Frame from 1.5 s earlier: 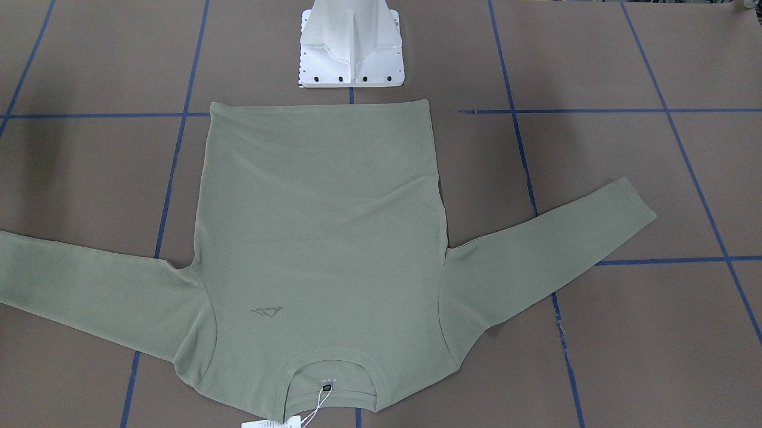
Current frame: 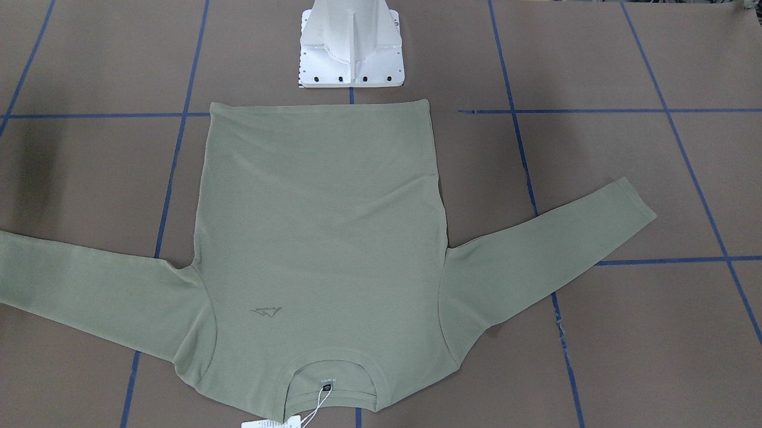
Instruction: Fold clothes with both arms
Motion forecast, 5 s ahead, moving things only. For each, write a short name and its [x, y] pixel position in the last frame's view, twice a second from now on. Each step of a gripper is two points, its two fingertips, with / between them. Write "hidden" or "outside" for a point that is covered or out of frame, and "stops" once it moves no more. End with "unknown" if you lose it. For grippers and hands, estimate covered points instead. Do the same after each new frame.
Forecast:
green long-sleeve shirt: [320, 263] [320, 263] [320, 263] [320, 263] [320, 263] [320, 263] [320, 263] [320, 263] [331, 262] [345, 261] [350, 259]
robot's right gripper: outside outside outside outside outside outside outside outside [78, 258]/[77, 258] [336, 248]/[334, 248] [445, 240]/[443, 240]

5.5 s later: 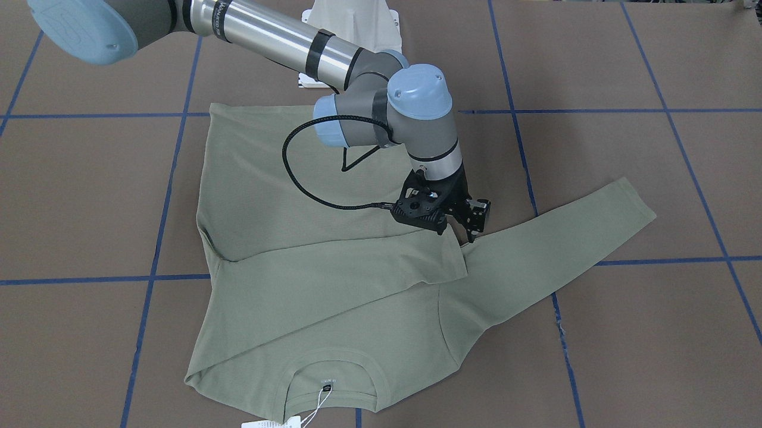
green long-sleeve shirt: [355, 258] [355, 258] [355, 258] [355, 258] [355, 258] [353, 258] [351, 259] [348, 259] [335, 259] [325, 259] [325, 259]
robot's left gripper: outside [740, 189]/[699, 181] [696, 219]/[661, 215] [667, 217]/[636, 213] [659, 215]/[631, 211] [655, 214]/[631, 212] [636, 213]/[635, 213] [573, 184]/[571, 183] [384, 197]/[382, 197] [238, 241]/[236, 241] [236, 248]/[206, 247]
robot's right gripper: [476, 238]/[444, 231] [405, 235]/[366, 225] [219, 230]/[185, 220] [122, 234]/[90, 225] [113, 234]/[81, 225] [110, 234]/[78, 225] [105, 234]/[73, 225] [54, 231]/[22, 224] outside outside [5, 217]/outside

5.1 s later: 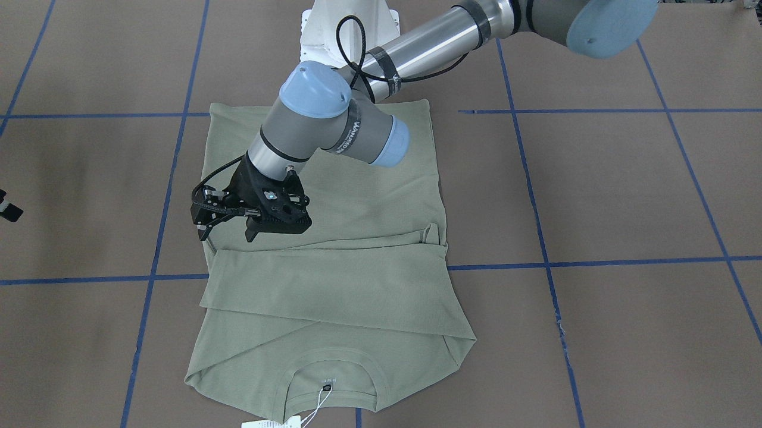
robot's left gripper: [242, 241]/[205, 239] [338, 177]/[298, 169] [417, 136]/[380, 124] [423, 134]/[386, 123] [422, 133]/[385, 123] [422, 133]/[385, 123] [425, 130]/[388, 121] [407, 105]/[372, 105] [421, 89]/[391, 94] [433, 94]/[407, 102] [432, 98]/[409, 105]
robot's right gripper: [18, 216]/outside [146, 197]/[111, 191] [226, 133]/[197, 126] [224, 113]/[199, 102] [224, 112]/[202, 100] [226, 113]/[206, 102] [219, 110]/[218, 109] stops

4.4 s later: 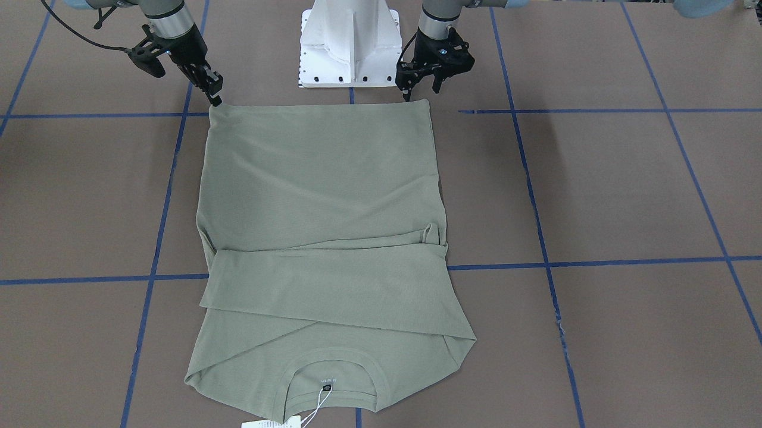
green long-sleeve shirt: [325, 259] [325, 259] [325, 258] [327, 242] [330, 226] [332, 222] [334, 243] [337, 265] [338, 279] stops
robot's left gripper: [433, 94]/[406, 101] [433, 97]/[408, 104] [421, 103]/[420, 104] [420, 91]/[419, 91] [422, 46]/[421, 46] [425, 44]/[425, 44] [451, 124]/[450, 124] [483, 228]/[482, 228] [487, 295]/[486, 295] [492, 317]/[487, 319] [496, 309]/[473, 316]
robot's right gripper: [218, 106]/[218, 106] [217, 106]/[217, 106] [217, 107]/[217, 106] [217, 102]/[217, 102] [222, 73]/[222, 73] [206, 64]/[206, 64] [198, 152]/[198, 152] [187, 238]/[187, 237] [186, 301]/[185, 300] [198, 329]/[194, 327] [210, 307]/[192, 299]

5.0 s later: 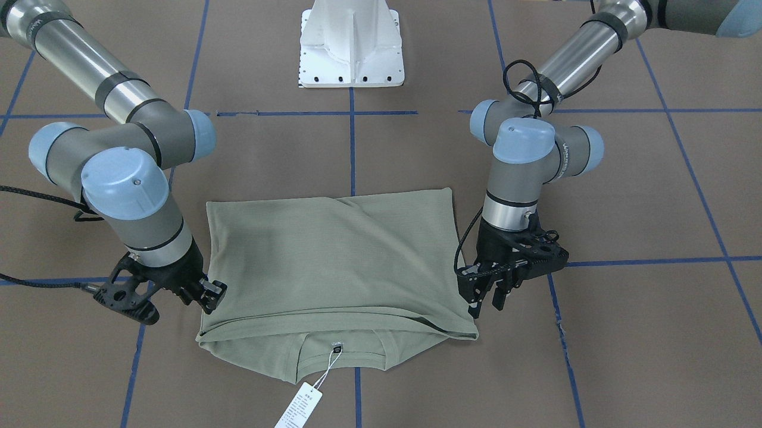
green long-sleeve shirt: [337, 283] [337, 283] [337, 283] [337, 283] [334, 279] [319, 249] [296, 202] [275, 158] stops
robot's left gripper: [496, 309]/[473, 317] [494, 292]/[472, 297] [496, 286]/[473, 292] [497, 282]/[474, 288] [496, 281]/[473, 287] [473, 254]/[450, 259] [423, 189]/[399, 191] [406, 166]/[381, 169] [410, 162]/[385, 166] [406, 163]/[386, 167] [399, 164]/[387, 167]
robot's right gripper: [210, 311]/[192, 303] [210, 244]/[191, 232] [208, 226]/[191, 213] [222, 217]/[206, 206] [217, 208]/[216, 207] [200, 153]/[199, 152] [217, 84]/[216, 84] [242, 35]/[238, 33] [247, 50]/[222, 40] [210, 129]/[184, 116] [200, 163]/[173, 149]

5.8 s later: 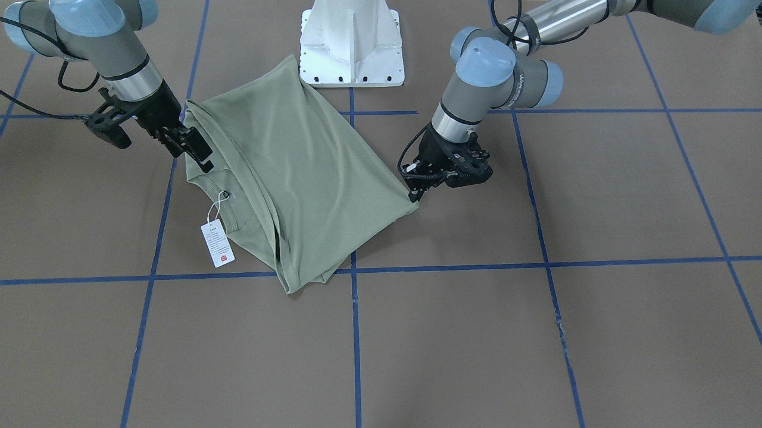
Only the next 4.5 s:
green long-sleeve shirt: [294, 181] [319, 218] [342, 252] [342, 252] [342, 252] [342, 252] [341, 251] [340, 248] stops
robot's left gripper: [411, 199]/[410, 199] [424, 292]/[423, 293] [441, 338]/[434, 341] [468, 285]/[443, 288] [472, 275]/[448, 278] stops
robot's right gripper: [209, 171]/[181, 157] [212, 172]/[184, 158] [229, 168]/[201, 157] [282, 160]/[250, 151] [307, 137]/[270, 144] [301, 130]/[275, 144] [293, 137]/[282, 144] [284, 142]/[283, 142] [266, 126]/[265, 126] [271, 120]/[263, 122]

